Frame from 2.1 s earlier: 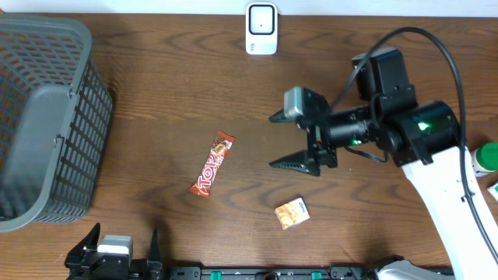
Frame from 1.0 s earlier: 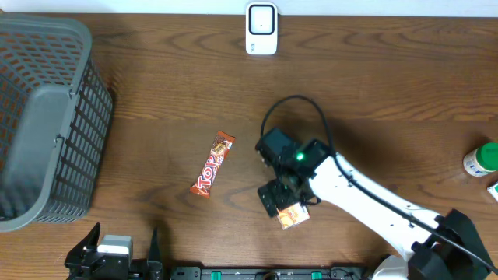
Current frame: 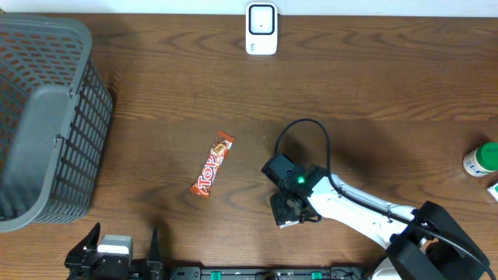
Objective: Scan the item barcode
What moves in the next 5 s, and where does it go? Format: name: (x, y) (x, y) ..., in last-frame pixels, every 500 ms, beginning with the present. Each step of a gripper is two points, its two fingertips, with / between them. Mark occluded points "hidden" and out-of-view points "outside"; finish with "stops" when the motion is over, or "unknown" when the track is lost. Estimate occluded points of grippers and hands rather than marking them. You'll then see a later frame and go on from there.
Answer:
small orange and white packet: (290, 213) (259, 194) (234, 152) (246, 129) (256, 121) (242, 114) (214, 106) (198, 102) (198, 102) (198, 102) (203, 106)
robot's right gripper: (278, 217)/(298, 212) (251, 200)/(269, 192) (217, 158)/(228, 145) (246, 137)/(249, 116) (257, 142)/(252, 115) (245, 99)/(247, 71) (231, 37)/(238, 32) (216, 81)/(241, 87) (199, 88)/(235, 92) (172, 62)/(201, 74) (178, 69)/(178, 69)

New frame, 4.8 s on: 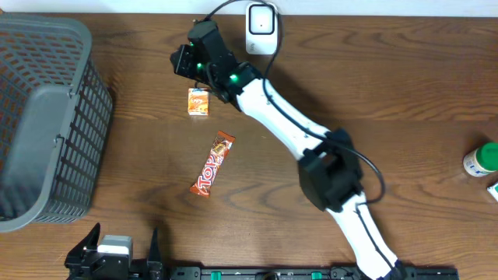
small orange and white packet: (198, 102) (209, 110) (220, 117) (231, 125) (242, 132) (247, 136) stops
robot's right gripper: (173, 58)/(177, 60) (180, 68)/(180, 68) (190, 89)/(190, 89) (221, 108)/(221, 108) (263, 120)/(266, 120) (245, 129)/(275, 108) (239, 137)/(249, 106) (237, 153)/(243, 124) (237, 152)/(244, 123) (244, 153)/(251, 126) (245, 152)/(252, 123)

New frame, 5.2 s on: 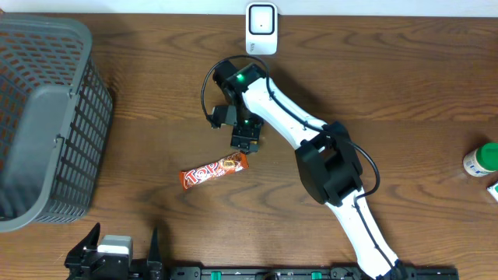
small orange and white packet: (247, 136) (248, 130) (247, 130) (251, 137) (244, 139) (244, 123) (247, 84) (250, 37) (255, 14) (258, 19) (273, 22)
robot's right gripper: (245, 152)/(252, 122) (248, 142)/(251, 124) (244, 138)/(251, 123) (241, 145)/(256, 133) (229, 148)/(245, 143) (232, 128)/(246, 127) (240, 81)/(250, 81) (240, 28)/(254, 23) outside (248, 14)/(262, 10) (266, 21)/(282, 16)

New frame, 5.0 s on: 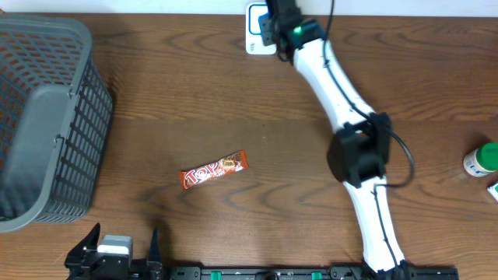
small orange and white packet: (274, 22) (368, 66) (456, 121) hidden hidden (471, 146) stops
white bottle with green cap: (482, 159) (482, 159) (483, 162) (489, 173) (493, 181) stops
robot's right gripper: (270, 22)/(287, 17) (365, 72)/(380, 69) (455, 122)/(471, 126) (467, 91)/outside (303, 54)/(338, 59) (210, 177)/(245, 172) (198, 180)/(231, 195) (183, 172)/(204, 192) (175, 161)/(213, 153) (193, 168)/(216, 145) (210, 168)/(212, 165)

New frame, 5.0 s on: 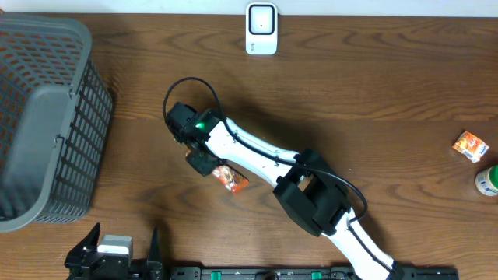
red TOP candy bar: (218, 170) (231, 181) (237, 165) (241, 155) (241, 155) (241, 155) (241, 155) (241, 155) (241, 157) (238, 172) (238, 173)
robot's right gripper: (208, 166)/(211, 163) (223, 165)/(226, 165) (235, 122)/(237, 125) (235, 119)/(245, 124) (235, 137)/(257, 132) (219, 144)/(240, 127) (218, 142)/(236, 121) (216, 136)/(231, 118) (224, 135)/(230, 128) (234, 138)/(234, 138) (224, 141)/(239, 128)

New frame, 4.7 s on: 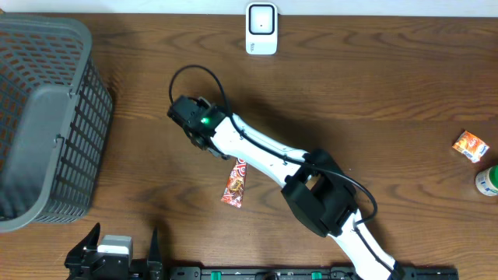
red TOP candy bar: (238, 173) (238, 173) (238, 173) (243, 173) (239, 175) (232, 180) (232, 180) (232, 181) (233, 182) (226, 187) (217, 192)
robot's right gripper: (228, 131)/(229, 130) (223, 146)/(238, 135) (229, 154)/(242, 146) (240, 150)/(240, 150) (232, 152)/(232, 152) (225, 146)/(227, 146) (216, 167)/(234, 155) (214, 157)/(232, 143) (220, 161)/(229, 155) (218, 162)/(218, 162) (209, 137)/(210, 137)

